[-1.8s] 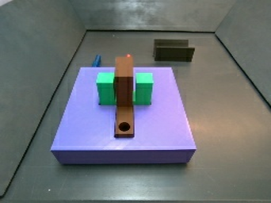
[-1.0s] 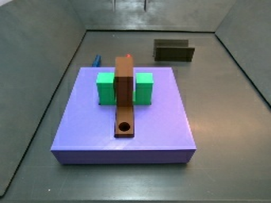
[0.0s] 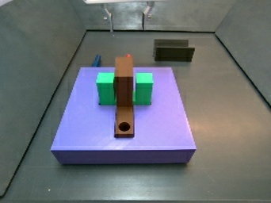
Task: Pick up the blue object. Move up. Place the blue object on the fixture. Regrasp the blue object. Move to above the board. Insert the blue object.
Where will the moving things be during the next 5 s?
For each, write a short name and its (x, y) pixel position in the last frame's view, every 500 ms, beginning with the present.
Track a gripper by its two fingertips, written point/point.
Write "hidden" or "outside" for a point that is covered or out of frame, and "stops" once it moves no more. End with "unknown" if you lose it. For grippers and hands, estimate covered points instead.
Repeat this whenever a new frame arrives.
blue peg: (96, 64) (96, 64) (96, 64) (96, 64) (96, 64) (96, 64) (96, 64) (96, 64) (91, 64) (86, 64) (85, 64)
gripper: (143, 28)/(113, 30) (141, 32)/(110, 35) (133, 43)/(104, 46) (123, 54)/(94, 56) (112, 61)/(83, 62) (108, 66)/(80, 68) (106, 72)/(78, 73) (102, 73)/(74, 74) (93, 73)/(81, 73) (91, 73)/(79, 73) (91, 73)/(78, 73)

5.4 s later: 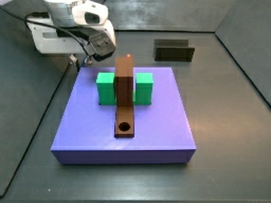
blue peg: (84, 64) (88, 45) (105, 31) (125, 20) (144, 19) (156, 19) (165, 24) (170, 33) (173, 38) (175, 39) (178, 39)
gripper: (89, 72)/(77, 72) (87, 57)/(74, 57) (111, 37)/(98, 37) (131, 23)/(117, 24) (149, 19)/(135, 20) (164, 16)/(150, 17) (174, 23)/(160, 23) (180, 35)/(167, 35) (180, 38)/(168, 39) (185, 38)/(172, 39) (187, 38)/(175, 38)

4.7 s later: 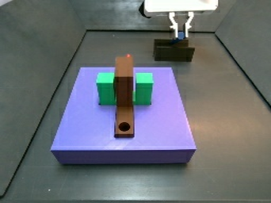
blue peg: (178, 38) (177, 41) (176, 43) (177, 40) (178, 40) (176, 42) stops
gripper: (187, 37)/(174, 38) (186, 40)/(174, 40) (184, 44)/(172, 44) (186, 40)/(174, 40) (186, 39)/(174, 39) (184, 41)/(172, 42) (191, 42)/(164, 44) (197, 35)/(169, 38) (194, 28)/(166, 29) stops

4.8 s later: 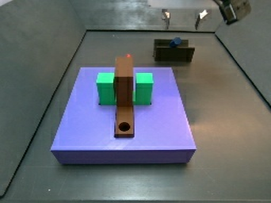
gripper: (196, 27)/(168, 27) (195, 30)/(166, 30) (199, 33)/(171, 33) (194, 37)/(166, 37) (189, 42)/(163, 43) (188, 42)/(162, 43) (187, 43)/(161, 44) (179, 43)/(167, 43) (180, 43)/(168, 43) (183, 43)/(171, 44) (190, 13)/(176, 13)

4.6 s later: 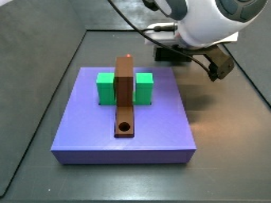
blue peg: hidden hidden hidden hidden hidden hidden hidden hidden (127, 63) (124, 89) (122, 99)
gripper: (183, 43)/(171, 44) outside/(178, 1) outside outside outside outside outside (148, 7)/(114, 6) (141, 56)/(112, 55) (137, 84)/(109, 84) (134, 97)/(108, 96)

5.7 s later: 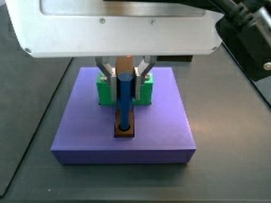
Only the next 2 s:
blue peg: (125, 101) (125, 105) (124, 111) (125, 114) (127, 118)
gripper: (138, 94)/(112, 96) (137, 99)/(112, 101) (135, 107)/(111, 110) (136, 110)/(113, 114) (139, 114)/(117, 119)

